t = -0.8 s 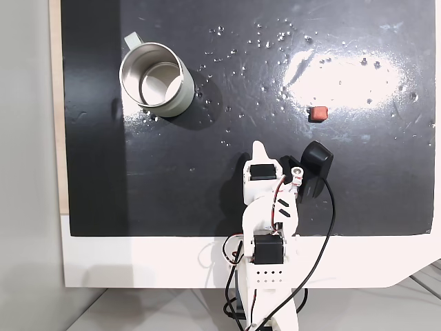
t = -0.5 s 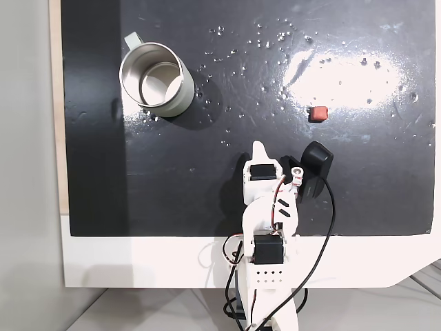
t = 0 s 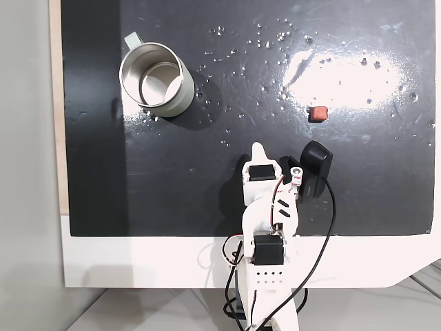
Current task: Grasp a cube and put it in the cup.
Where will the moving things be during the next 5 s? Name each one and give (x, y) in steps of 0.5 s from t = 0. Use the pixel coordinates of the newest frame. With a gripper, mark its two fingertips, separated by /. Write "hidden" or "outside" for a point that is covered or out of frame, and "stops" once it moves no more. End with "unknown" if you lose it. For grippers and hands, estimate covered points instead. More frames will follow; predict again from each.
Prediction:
small red cube: (318, 114) (318, 114) (318, 114) (318, 114) (318, 114) (318, 114) (318, 114) (318, 114) (320, 115) (326, 119) hidden
gripper: (262, 146)/(262, 146) (291, 130)/(291, 130) (331, 109)/(331, 109) (336, 108)/(336, 108) (331, 117)/(330, 106) (331, 122)/(329, 99) (330, 121)/(328, 100) (319, 123)/(317, 105) (321, 125)/(320, 115) (326, 127)/(325, 122) (351, 110)/(351, 104)

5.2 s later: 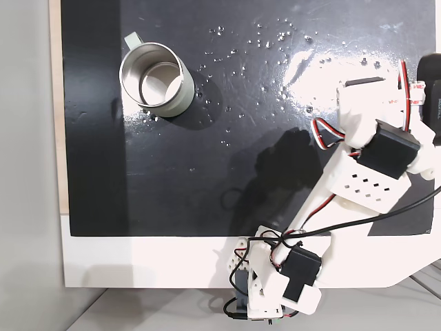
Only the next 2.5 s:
gripper: (353, 100)/(353, 94) (293, 68)/(292, 62) (218, 52)/(217, 47) (165, 64)/(162, 59) (151, 72)/(148, 67) (150, 76)/(140, 60)

